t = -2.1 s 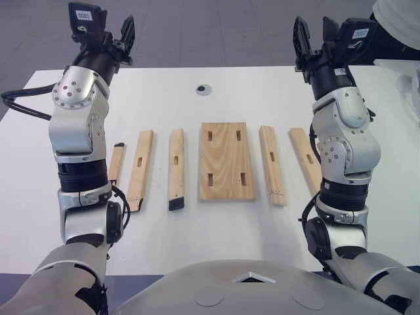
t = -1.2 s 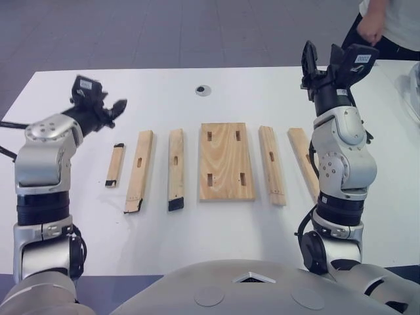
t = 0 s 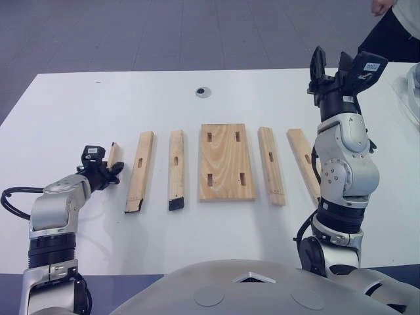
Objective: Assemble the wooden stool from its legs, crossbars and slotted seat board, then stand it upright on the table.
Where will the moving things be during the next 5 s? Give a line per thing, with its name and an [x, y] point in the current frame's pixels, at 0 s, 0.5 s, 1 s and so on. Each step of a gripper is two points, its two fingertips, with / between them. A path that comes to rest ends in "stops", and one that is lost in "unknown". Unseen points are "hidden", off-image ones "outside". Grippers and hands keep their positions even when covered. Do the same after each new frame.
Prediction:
short wooden crossbar with black tips: [112, 162] [159, 121] [206, 79] [235, 57] [237, 64] [243, 62] [252, 58] [277, 67] [307, 80] [337, 93] [314, 111]
left gripper: [108, 164]/[122, 164] [159, 122]/[169, 122] [210, 81]/[216, 79] [241, 59]/[246, 57] [244, 67]/[249, 66] [247, 68]/[252, 68] [250, 69]/[255, 69] [210, 80]/[216, 78] [159, 93]/[167, 90] [108, 106]/[117, 101] [115, 105]/[125, 100]
right gripper: [319, 46]/[343, 52] [289, 28]/[307, 35] [259, 11]/[271, 19] [245, 4]/[250, 12] [255, 13]/[252, 21] [253, 21]/[251, 26] [254, 24]/[256, 28] [279, 39]/[283, 42] [309, 56]/[316, 59] [340, 74]/[349, 77] [315, 94]/[326, 96]

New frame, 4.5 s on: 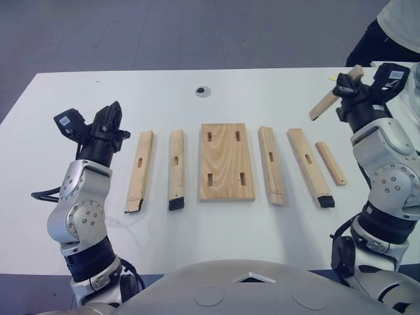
short wooden crossbar with black tips: [337, 93] [314, 111] [291, 129] [284, 135] [285, 137] [284, 140] [285, 140] [289, 141] stops
plain wooden stool leg: [272, 165] [272, 165] [272, 165] [272, 165] [272, 165] [272, 165] [274, 165] [277, 165] [280, 164] stops
left gripper: [108, 106]/[117, 101] [115, 105]/[125, 100] [123, 104]/[132, 100] [126, 103]/[135, 99] [127, 102]/[136, 98] [127, 102]/[137, 98] [129, 102]/[138, 98] [129, 103]/[139, 99] [130, 106]/[139, 102] stops
right gripper: [340, 74]/[349, 77] [315, 94]/[326, 96] [289, 114]/[303, 116] [283, 118]/[297, 121] [286, 121]/[299, 124] [285, 124]/[298, 127] [286, 124]/[299, 127] [288, 126]/[301, 129] [288, 128]/[302, 133] [286, 131]/[304, 135] [275, 148]/[299, 148]

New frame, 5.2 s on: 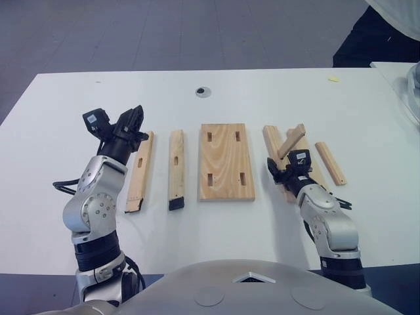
short wooden crossbar with black tips: [291, 141] [293, 137] [296, 86] [295, 21] [283, 44] [273, 68] [269, 73] [262, 77] [244, 82] [226, 87] [228, 111]
plain wooden stool leg: [281, 163] [283, 159] [271, 113] [246, 56] [232, 70] [221, 80] [220, 86] [217, 91] [201, 88] [186, 85] [184, 107]
left gripper: [132, 109]/[141, 105] [132, 105]/[141, 101] [166, 83]/[173, 80] [214, 45]/[215, 36] [211, 37]/[208, 17] [216, 53]/[216, 32] [218, 61]/[219, 47] [216, 64]/[216, 56] [202, 63]/[205, 66] [188, 63]/[194, 76] [188, 87]/[193, 105]
right gripper: [268, 158]/[294, 157] [274, 156]/[294, 155] [263, 113]/[277, 114] [239, 58]/[246, 61] [230, 77]/[236, 79] [220, 93]/[227, 95] [223, 94]/[229, 96] [227, 93]/[233, 96] [239, 87]/[243, 91] [250, 81]/[254, 85] [287, 43]/[290, 49]

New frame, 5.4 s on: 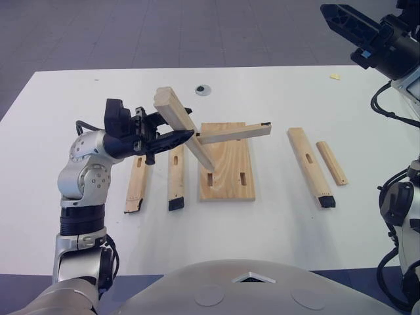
short wooden crossbar with black tips: [234, 133] [233, 152] [231, 153] [234, 161] [237, 168] [237, 167] [245, 168] [250, 179] [253, 186] stops
plain wooden stool leg: [186, 130] [189, 148] [190, 150] [192, 158] [196, 165] [197, 165] [205, 166] [210, 181] [211, 192] stops
wooden stool leg with black tenon: [176, 169] [176, 169] [176, 169] [176, 169] [176, 169] [176, 169] [176, 169] [169, 167] [163, 165] [163, 165] [166, 143]
slotted wooden seat board: [226, 161] [226, 161] [226, 162] [227, 163] [230, 165] [230, 166] [233, 167] [233, 173] [232, 178] stops
left gripper: [192, 110]/[194, 132] [194, 128]/[197, 149] [195, 132]/[198, 153] [198, 142]/[201, 162] [204, 151]/[205, 172] [204, 150]/[205, 172] [212, 152]/[215, 173] [206, 165]/[210, 194] [179, 166]/[192, 188] [150, 156]/[173, 156] [159, 139]/[178, 138]
right gripper: [321, 6]/[324, 13] [323, 5]/[325, 12] [319, 8]/[322, 15] [319, 10]/[322, 17] [317, 12]/[319, 20] [314, 16]/[317, 23] [313, 17]/[315, 23] [314, 19]/[316, 25] [314, 24]/[316, 31] [313, 32]/[315, 38] [313, 28]/[315, 35]

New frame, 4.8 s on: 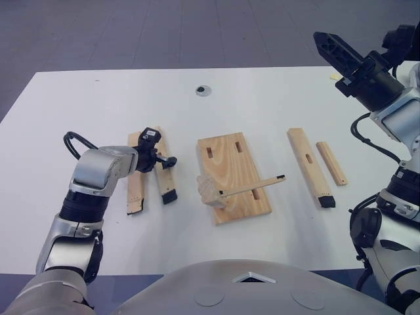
wooden stool leg with black tenon: [163, 165] [169, 111] [174, 57] [232, 42] [249, 58] [246, 61] [253, 60] [270, 72] [299, 134] [288, 116] [266, 34]
wooden stool leg with black-edged tenon: [136, 173] [128, 172] [119, 172] [115, 171] stops
left gripper: [154, 161]/[175, 160] [166, 105]/[181, 104] [179, 48]/[187, 47] [249, 20]/[256, 16] [260, 51]/[267, 48] [248, 58]/[254, 57] [223, 75]/[229, 76] [199, 112]/[206, 117] [184, 181]/[198, 190] [169, 127]/[190, 137] [160, 45]/[191, 62]
right gripper: [314, 33]/[316, 39] [312, 20]/[315, 28] [311, 7]/[314, 16] [288, 0]/[288, 0] [283, 0]/[280, 0] [278, 2]/[274, 4] [270, 15]/[271, 18] [272, 42]/[277, 43] [290, 113]/[297, 102] [281, 85]/[291, 79] [273, 0]/[285, 0]

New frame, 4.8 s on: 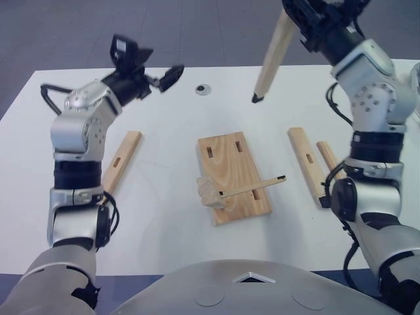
short wooden crossbar with black tips: [253, 186] [253, 186] [253, 186] [253, 186] [251, 187] [246, 187] [240, 188] [233, 187] [226, 187] [222, 186] [224, 180]
plain wooden stool leg: [211, 192] [211, 192] [211, 192] [211, 192] [209, 192] [204, 192] [196, 190] [189, 187] [183, 185] [178, 182] [181, 178]
wooden stool leg with black tenon: [279, 39] [247, 26] [228, 16] [265, 61] [290, 141] [292, 164] [301, 153] [294, 163] [287, 172] [281, 178] [282, 169]
slotted wooden seat board: [232, 178] [232, 178] [232, 178] [232, 178] [232, 178] [229, 179] [226, 179] [223, 179] [220, 178] [218, 177] [219, 173]
left gripper: [153, 50]/[184, 66] [171, 39]/[202, 56] [183, 32]/[214, 50] [162, 61]/[193, 76] [144, 95]/[173, 106] [140, 98]/[169, 109] [131, 108]/[161, 117] [126, 111]/[155, 119] [121, 114]/[148, 122] [118, 117]/[144, 124] [125, 122]/[150, 129]
right gripper: [283, 0]/[296, 0] [257, 0]/[269, 0] [241, 0]/[252, 0] [268, 42]/[276, 37] [283, 124]/[286, 110] [288, 149]/[288, 134] [301, 144]/[301, 128] [295, 157]/[295, 138] [289, 170]/[289, 149] [285, 179]/[285, 155] [286, 171]/[285, 147]

